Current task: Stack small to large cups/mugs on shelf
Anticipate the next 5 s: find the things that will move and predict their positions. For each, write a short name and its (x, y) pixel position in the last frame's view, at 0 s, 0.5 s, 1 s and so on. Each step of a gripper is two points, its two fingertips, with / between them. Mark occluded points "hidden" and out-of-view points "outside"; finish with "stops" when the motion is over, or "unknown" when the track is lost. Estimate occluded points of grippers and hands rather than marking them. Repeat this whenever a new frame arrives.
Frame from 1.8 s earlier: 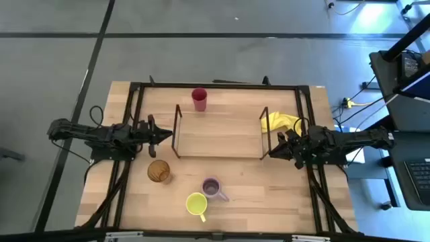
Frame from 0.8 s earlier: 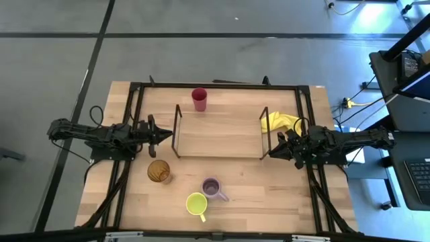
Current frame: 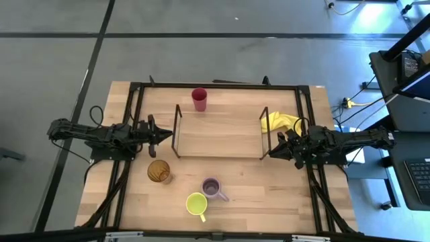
robot's left gripper: (173, 133)/(173, 134) (173, 133)/(173, 134) (173, 133)/(173, 134) (173, 133)/(173, 134) (173, 133)/(173, 134) (172, 128)/(172, 129) (147, 98)/(147, 99) (162, 116)/(162, 117) (167, 98)/(167, 100) (163, 111)/(163, 111) (163, 126)/(163, 126)
robot's right gripper: (270, 156)/(269, 154) (268, 142)/(268, 140) (268, 139)/(268, 138) (268, 144)/(267, 142) (277, 147)/(276, 144) (292, 135)/(291, 132) (293, 116)/(293, 113) (298, 116)/(298, 113) (300, 115)/(300, 112) (304, 114)/(303, 111) (293, 132)/(292, 129)

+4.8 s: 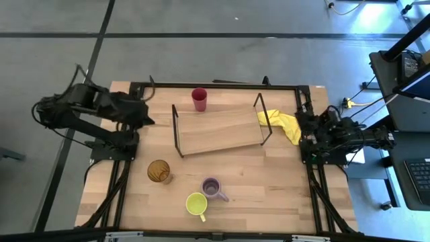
amber translucent tumbler: (160, 172) (160, 172) (160, 172) (160, 172) (160, 172) (160, 172) (160, 172) (167, 171) (176, 152) (187, 129) (191, 121)
robot's left gripper: (155, 123)/(155, 123) (159, 128)/(159, 129) (145, 138)/(145, 140) (143, 154)/(142, 160) (155, 154)/(156, 163) (156, 156)/(157, 165) (154, 159)/(155, 166) (160, 161)/(160, 162) (188, 132)/(188, 132) (186, 115)/(187, 115) (186, 114)/(186, 115)
robot's right gripper: (295, 117)/(294, 114) (297, 134)/(296, 131) (294, 138)/(293, 135) (294, 138)/(293, 135) (294, 138)/(293, 135) (294, 138)/(293, 135) (293, 138)/(293, 135) (293, 138)/(293, 135) (293, 138)/(292, 135) (291, 140)/(290, 137) (289, 140)/(288, 137)

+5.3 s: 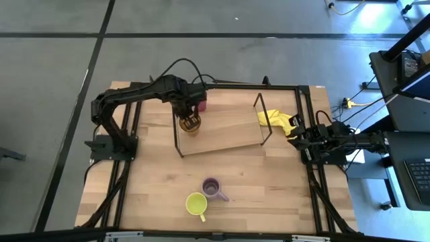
dark pink cup: (200, 99) (200, 99) (200, 99) (200, 99) (200, 99) (200, 99) (200, 99) (202, 97) (205, 98) (207, 111) (210, 124)
robot's left gripper: (186, 115)/(186, 115) (186, 120)/(187, 120) (183, 117)/(185, 119) (187, 103)/(189, 105) (191, 87)/(193, 90) (194, 88)/(197, 91) (193, 93)/(196, 97) (199, 96)/(199, 96) (196, 85)/(196, 85) (203, 105)/(203, 105) (210, 116)/(210, 116)

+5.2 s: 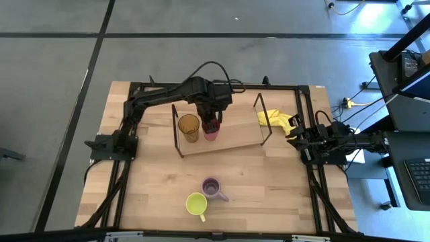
dark pink cup: (211, 129) (211, 125) (212, 122) (213, 122) (215, 121) (212, 124) stops
robot's left gripper: (209, 119)/(209, 119) (209, 115)/(209, 115) (209, 113)/(209, 113) (210, 112)/(210, 112) (212, 109)/(212, 109) (209, 114)/(209, 114) (209, 117)/(209, 117) (209, 115)/(209, 116) (206, 116)/(207, 117) (208, 116)/(208, 117) (213, 109)/(213, 110)

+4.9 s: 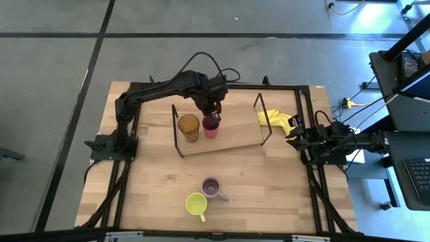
robot's left gripper: (211, 111)/(211, 112) (218, 106)/(219, 107) (224, 116)/(224, 118) (222, 131)/(222, 133) (216, 137)/(216, 139) (214, 151)/(214, 153) (212, 157)/(212, 159) (185, 185)/(185, 186) (176, 183)/(176, 185) (171, 180)/(171, 181) (162, 165)/(162, 165)
robot's right gripper: (288, 141)/(286, 138) (286, 141)/(285, 138) (286, 142)/(285, 139) (286, 142)/(285, 138) (288, 142)/(287, 139) (326, 135)/(324, 132) (296, 153)/(293, 150) (266, 171)/(263, 168) (238, 174)/(236, 171) (213, 173)/(212, 170) (193, 163)/(191, 160)

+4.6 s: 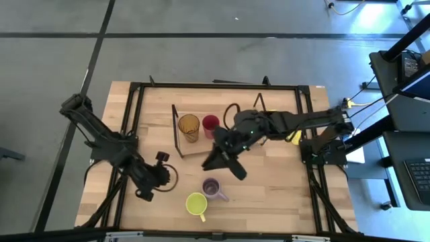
lavender mug: (213, 189) (213, 189) (213, 189) (213, 189) (213, 189) (213, 189) (214, 187) (220, 180) (224, 161) (222, 149) (223, 151)
robot's left gripper: (170, 180)/(170, 181) (159, 161)/(159, 162) (156, 157)/(156, 158) (157, 154)/(157, 154) (155, 154)/(155, 154) stops
robot's right gripper: (204, 170)/(203, 168) (194, 166)/(192, 163) (194, 162)/(194, 159) (221, 169)/(222, 167) (215, 177)/(217, 172) (211, 181)/(214, 176) (216, 177)/(218, 174) (220, 174)/(220, 173) (228, 145)/(229, 144) (228, 145)/(229, 144) (240, 158)/(241, 157)

